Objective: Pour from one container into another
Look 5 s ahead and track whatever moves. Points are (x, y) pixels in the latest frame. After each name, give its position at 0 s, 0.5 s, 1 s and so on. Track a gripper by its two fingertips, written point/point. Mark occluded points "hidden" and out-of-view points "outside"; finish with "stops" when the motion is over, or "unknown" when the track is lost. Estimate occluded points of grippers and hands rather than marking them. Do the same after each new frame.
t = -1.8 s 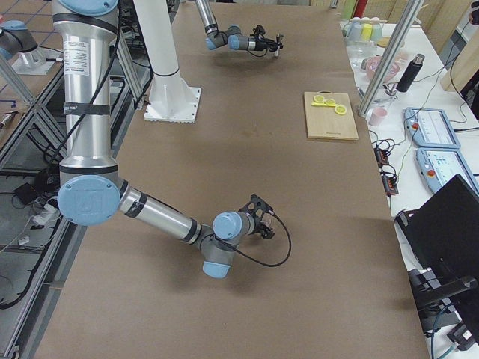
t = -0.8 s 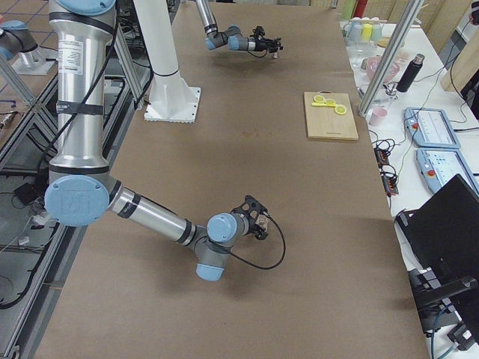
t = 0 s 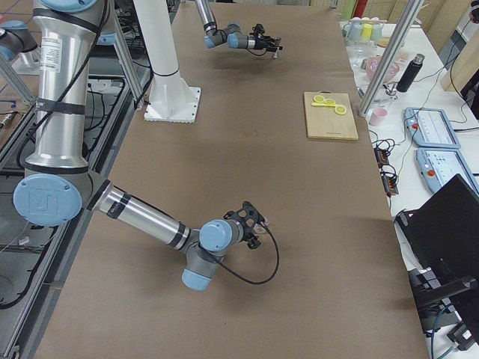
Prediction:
robot's left gripper: (278, 44)/(282, 51) (275, 36)/(280, 43) (273, 26)/(277, 34) (273, 23)/(277, 33) (276, 29)/(277, 40) (280, 35)/(276, 48) (285, 32)/(277, 44) (292, 18)/(283, 28) (294, 3)/(287, 11) outside/(277, 2) outside/(261, 2)
robot's right gripper: (241, 220)/(257, 237) (238, 225)/(252, 244) (242, 231)/(253, 253) (245, 235)/(252, 259) (245, 239)/(248, 264) (242, 246)/(242, 271) (242, 250)/(242, 276) (240, 247)/(240, 273) (240, 238)/(239, 264) (249, 230)/(243, 255) (252, 224)/(246, 248)

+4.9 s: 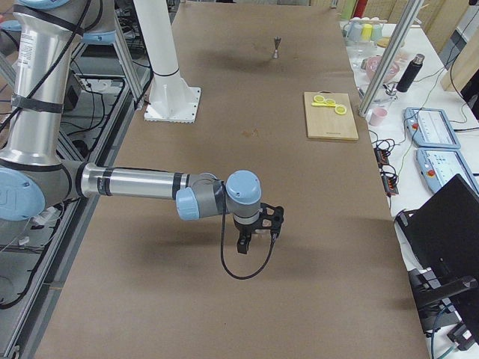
robot's left gripper: outside/(262, 2) outside/(256, 1) outside/(253, 0) outside outside stops

